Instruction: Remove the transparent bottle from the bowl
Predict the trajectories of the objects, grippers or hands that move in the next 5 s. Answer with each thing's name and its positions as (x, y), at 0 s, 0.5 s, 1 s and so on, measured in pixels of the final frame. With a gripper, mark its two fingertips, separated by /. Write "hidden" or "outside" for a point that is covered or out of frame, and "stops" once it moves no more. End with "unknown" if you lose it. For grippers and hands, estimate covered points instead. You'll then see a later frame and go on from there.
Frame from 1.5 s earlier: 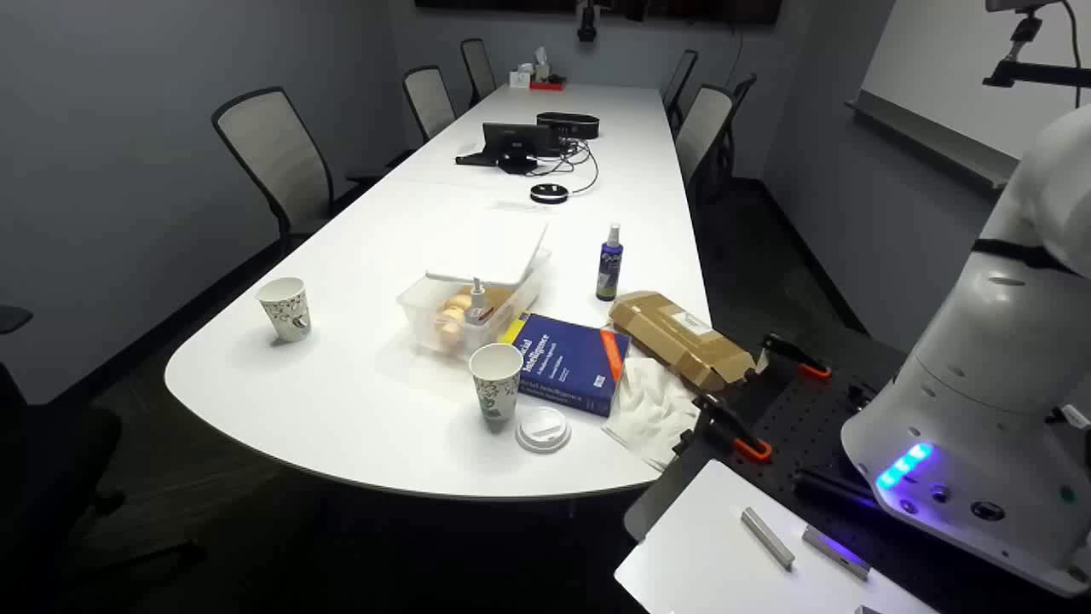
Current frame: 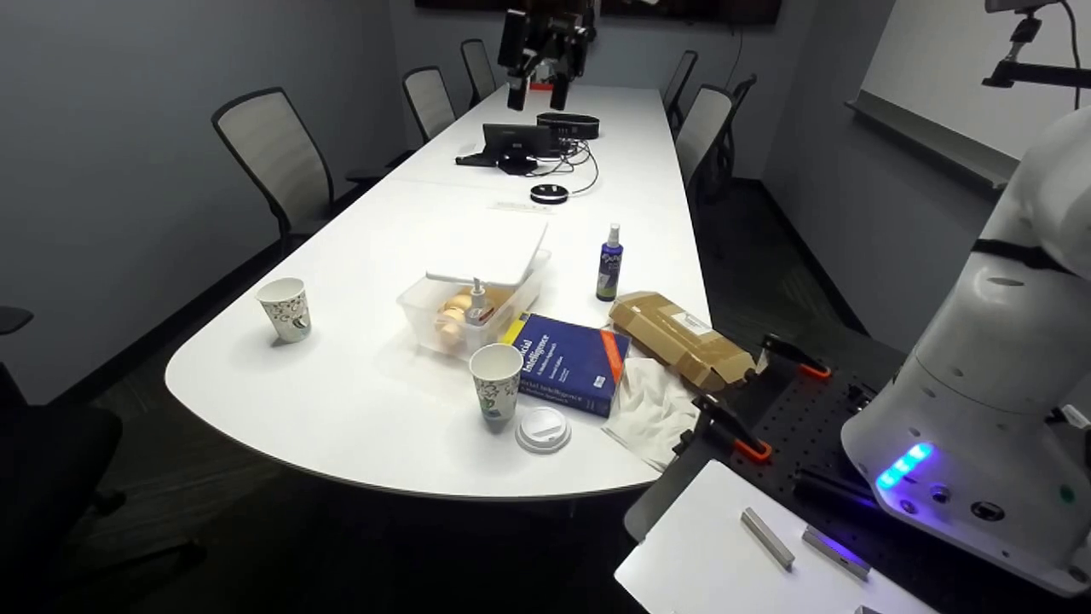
clear hand sanitizer pump bottle: (479, 319) (479, 319) (479, 319) (479, 319) (479, 319) (480, 319) (480, 318) (467, 305) (475, 278) (505, 242) (535, 206)
gripper: (552, 110)/(514, 110) (522, 183)/(485, 190) (508, 223)/(473, 232) (498, 252)/(464, 263) (496, 270)/(463, 282) (490, 281)/(469, 289) (486, 287)/(478, 290) (470, 278)/(462, 281) (457, 238)/(449, 240) (466, 181)/(456, 182) (541, 168)/(532, 168)

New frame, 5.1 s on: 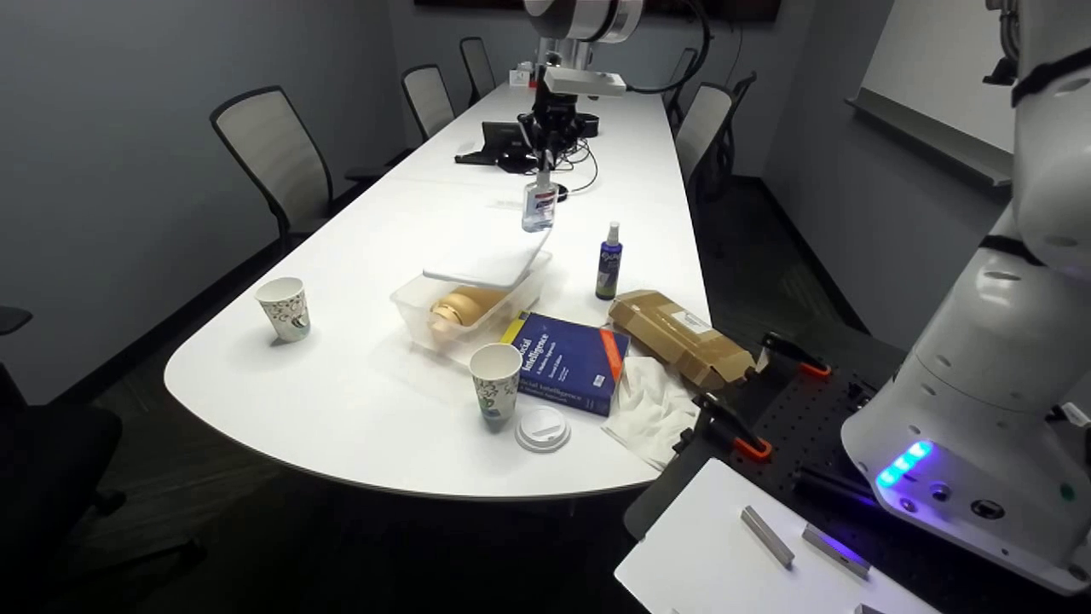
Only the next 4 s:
clear hand sanitizer pump bottle: (539, 201) (559, 224) (572, 248) (569, 266) (567, 278) (565, 282) stops
gripper: (549, 170)/(540, 170) (574, 190)/(565, 190) (581, 214)/(572, 214) (579, 237)/(570, 237) (577, 251)/(569, 250) (577, 254)/(562, 254) (578, 237)/(541, 235) (554, 205)/(513, 204) (537, 190)/(494, 190)

